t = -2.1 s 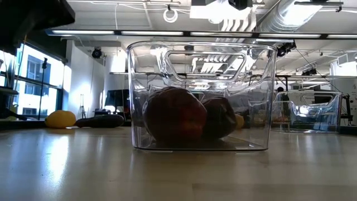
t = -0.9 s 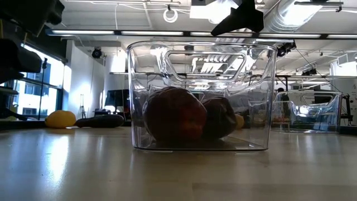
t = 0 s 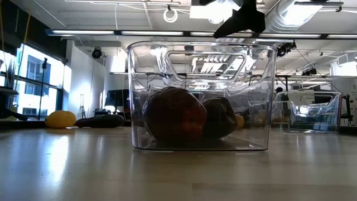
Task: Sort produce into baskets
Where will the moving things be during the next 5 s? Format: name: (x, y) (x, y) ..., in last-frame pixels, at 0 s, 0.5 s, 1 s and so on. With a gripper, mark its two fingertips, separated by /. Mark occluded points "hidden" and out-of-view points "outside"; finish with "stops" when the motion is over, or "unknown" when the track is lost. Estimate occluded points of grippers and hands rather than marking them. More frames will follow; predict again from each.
large yellow lemon: (60, 119) (60, 119) (60, 119) (60, 119) (60, 119) (61, 119) (61, 119) (70, 116) (85, 72) hidden hidden
robot's left gripper: outside outside outside (56, 50)/(70, 41) (68, 99)/(82, 103) (60, 107)/(77, 113) (54, 113)/(73, 120) (60, 122)/(74, 125) (96, 72)/(106, 65) (51, 46)/(61, 26) outside
robot's right gripper: (201, 7)/(214, 38) (203, 10)/(216, 39) (206, 12)/(218, 41) (202, 18)/(215, 42) (208, 48)/(225, 63) (206, 60)/(222, 70) (209, 65)/(223, 72) (209, 65)/(224, 73) (214, 52)/(229, 62) (218, 55)/(233, 64) (230, 70)/(242, 75)

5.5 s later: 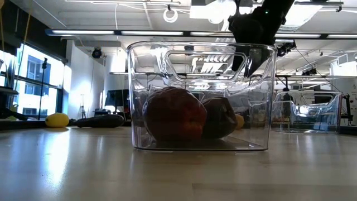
small yellow lemon: (57, 120) (57, 120) (57, 120) (57, 120) (57, 120) (57, 120) (57, 120) (61, 120) (76, 104) (100, 61) (115, 35)
long dark eggplant: (99, 121) (99, 121) (99, 121) (99, 121) (99, 121) (99, 121) (99, 121) (103, 121) (111, 121) (117, 121) (120, 121)
robot's left gripper: outside outside outside (34, 30)/(56, 19) (55, 76)/(73, 83) (47, 100)/(67, 107) (52, 108)/(72, 115) (47, 120)/(69, 126) (63, 121)/(76, 123) (85, 98)/(95, 95) (115, 17)/outside
robot's right gripper: (233, 72)/(244, 77) (224, 65)/(236, 72) (222, 63)/(235, 72) (222, 64)/(235, 72) (211, 58)/(226, 68) (208, 56)/(223, 67) (207, 56)/(223, 67) (208, 57)/(223, 67) (208, 57)/(223, 68) (210, 54)/(224, 65) (224, 23)/(233, 40)

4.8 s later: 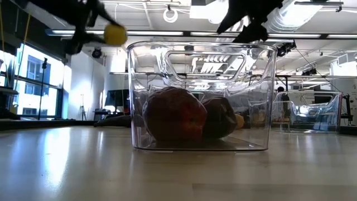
robot's left gripper: (117, 44)/(123, 32) outside outside outside outside outside outside outside outside outside outside
robot's right gripper: (218, 33)/(229, 47) (229, 28)/(240, 42) (231, 31)/(241, 44) (230, 33)/(242, 44) (237, 19)/(243, 41) outside outside outside outside outside outside

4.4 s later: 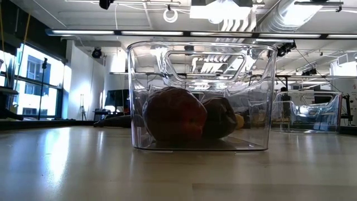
robot's right gripper: outside outside outside outside outside outside outside/(266, 8) outside outside outside outside

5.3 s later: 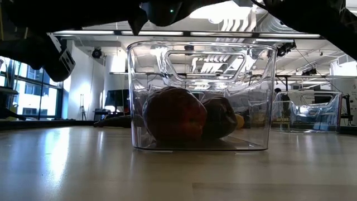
robot's left gripper: outside outside outside (167, 14)/outside (161, 25)/(168, 7) (143, 37)/(148, 23) (144, 44)/(149, 30) stops
robot's right gripper: outside (142, 54)/(164, 55) (242, 59)/(261, 61) (224, 67)/(238, 77) (213, 83)/(228, 93) (214, 87)/(227, 98) (222, 108)/(236, 112) (229, 113)/(243, 115) (230, 120)/(244, 122) (225, 119)/(240, 122) (221, 118)/(237, 121)

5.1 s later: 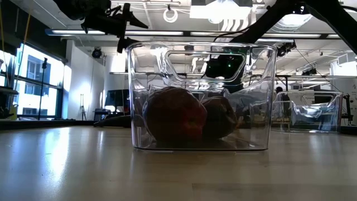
small orange fruit: (230, 121) (230, 121) hidden hidden (178, 60) (138, 26) (66, 9) (2, 1) hidden hidden hidden
robot's left gripper: (145, 43)/(149, 29) (145, 42)/(149, 27) (146, 42)/(149, 27) (147, 33)/(148, 17) (150, 9)/outside outside outside outside outside outside outside
robot's right gripper: (221, 118)/(236, 121) (224, 118)/(239, 121) (225, 127)/(238, 129) (219, 123)/(227, 125) (188, 73)/(196, 78) (134, 21)/(138, 35) outside/(59, 23) outside outside outside outside

